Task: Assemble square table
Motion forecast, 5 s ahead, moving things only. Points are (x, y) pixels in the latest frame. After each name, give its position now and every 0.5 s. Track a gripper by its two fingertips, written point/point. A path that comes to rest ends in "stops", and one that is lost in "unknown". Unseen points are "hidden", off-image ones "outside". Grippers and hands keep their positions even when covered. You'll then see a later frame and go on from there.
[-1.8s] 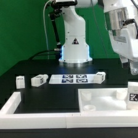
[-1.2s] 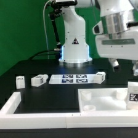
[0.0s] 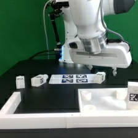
white table leg: (100, 78) (100, 78) (100, 78) (98, 78) (96, 78) (96, 78) (93, 63) (93, 58) (93, 56) (91, 58) (91, 66)
gripper: (95, 73)/(112, 75) (89, 74)/(105, 75) (89, 75)/(105, 76) (91, 76)/(106, 78) (95, 77)/(101, 78) (95, 77)/(101, 78) (89, 63)/(97, 63) (89, 65)/(97, 65) (87, 55)/(96, 54) (86, 57)/(96, 57) (85, 62)/(96, 62)

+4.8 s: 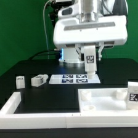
white table leg: (90, 61) (91, 74) (91, 82) (92, 89) (92, 91) (92, 92) (91, 94) (90, 96) stops
gripper: (85, 61)/(95, 61) (86, 72)/(96, 71) (84, 80)/(95, 80) (86, 89)/(97, 89) (86, 89)/(97, 89) (84, 89)/(96, 89) (84, 93)/(95, 93) (78, 93)/(101, 94) (77, 93)/(102, 94) (78, 84)/(104, 83) (81, 87)/(107, 85)

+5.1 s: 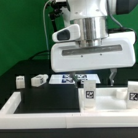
gripper: (81, 87)/(107, 85) (81, 90)/(102, 89) (84, 90)/(96, 89) (85, 91)/(93, 92) (87, 90)/(92, 93) (89, 90)/(94, 94) (81, 91)/(101, 94) (79, 92)/(104, 92) (84, 92)/(97, 93) (92, 92)/(96, 95) (94, 92)/(96, 95)

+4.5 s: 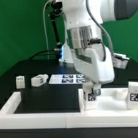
gripper: (92, 92)/(96, 95) (94, 92)/(96, 95) (85, 93)/(104, 95) (77, 94)/(103, 92) (84, 93)/(95, 93) (85, 93)/(91, 95) (87, 92)/(88, 96) (84, 93)/(99, 98) (80, 94)/(105, 95) (85, 94)/(96, 95) (89, 93)/(93, 97)

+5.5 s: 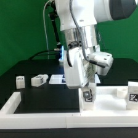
white table leg: (89, 98) (89, 98) (89, 98) (89, 98) (89, 98) (89, 98) (89, 98) (89, 98) (88, 99) (88, 99) (76, 97)
white square tabletop: (108, 102) (108, 102) (108, 103) (108, 103) (108, 103) (108, 103) (108, 103) (108, 103) (108, 103) (108, 103) (91, 101)
white table leg: (134, 97) (133, 97) (133, 97) (133, 97) (133, 97) (133, 97) (133, 97) (133, 97) (133, 97) (133, 97) (117, 93)
gripper: (91, 93)/(88, 97) (92, 91)/(87, 98) (99, 78)/(94, 85) (105, 76)/(102, 84) (115, 72)/(117, 80) (109, 74)/(112, 82) (103, 87)/(106, 95) (106, 92)/(108, 98) (106, 94)/(107, 95) (106, 94)/(107, 95) (83, 92)/(83, 93)

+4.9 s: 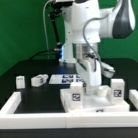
white table leg: (76, 97) (76, 97) (85, 96) (96, 92) (101, 87) (105, 80) (99, 76) hidden hidden hidden hidden
white square tabletop: (92, 101) (88, 100) (84, 98) (82, 95) (80, 93) (81, 91) (77, 89) (75, 90) (84, 93) (94, 96) (100, 96)
white table leg: (117, 93) (114, 91) (110, 85) (105, 80) (95, 76) (85, 72) hidden (55, 77) (62, 79) (70, 80) (75, 80)
gripper: (88, 92)/(89, 93) (80, 93)/(81, 93) (68, 92)/(70, 93) (57, 94)/(59, 94) (57, 95)/(59, 95) (57, 96)/(59, 95) (64, 98)/(65, 97) (74, 100)/(73, 100) (85, 103)/(85, 102) (90, 104)/(89, 103) (107, 107)/(107, 107)

